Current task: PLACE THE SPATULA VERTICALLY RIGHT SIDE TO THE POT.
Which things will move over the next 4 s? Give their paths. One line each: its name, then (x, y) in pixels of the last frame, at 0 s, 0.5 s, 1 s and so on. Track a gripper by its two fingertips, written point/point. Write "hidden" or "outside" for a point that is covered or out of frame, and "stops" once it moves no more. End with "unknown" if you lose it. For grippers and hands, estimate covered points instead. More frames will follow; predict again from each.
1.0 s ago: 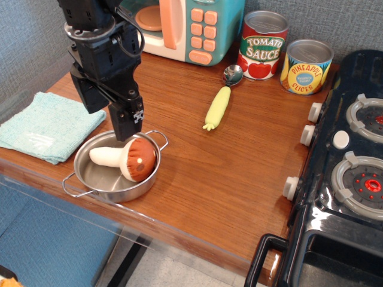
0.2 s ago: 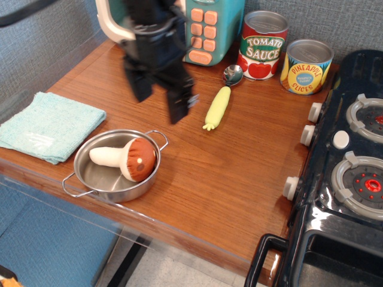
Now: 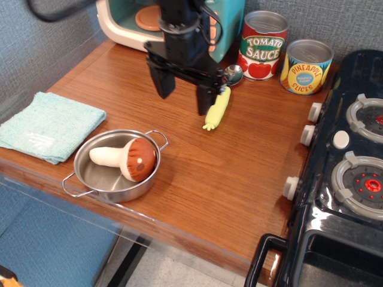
spoon with yellow-green handle: (222, 98) (222, 98) (222, 98) (224, 97) (232, 97) (220, 146) (214, 178) (217, 188) (217, 190)
black robot gripper: (164, 97)/(203, 114) (183, 112)/(222, 117) (194, 118)/(233, 122) (205, 117)/(228, 120) (210, 117)/(235, 122) (196, 167)/(219, 176) (187, 200)/(212, 212) (182, 205)/(224, 224) (179, 191)/(224, 216)

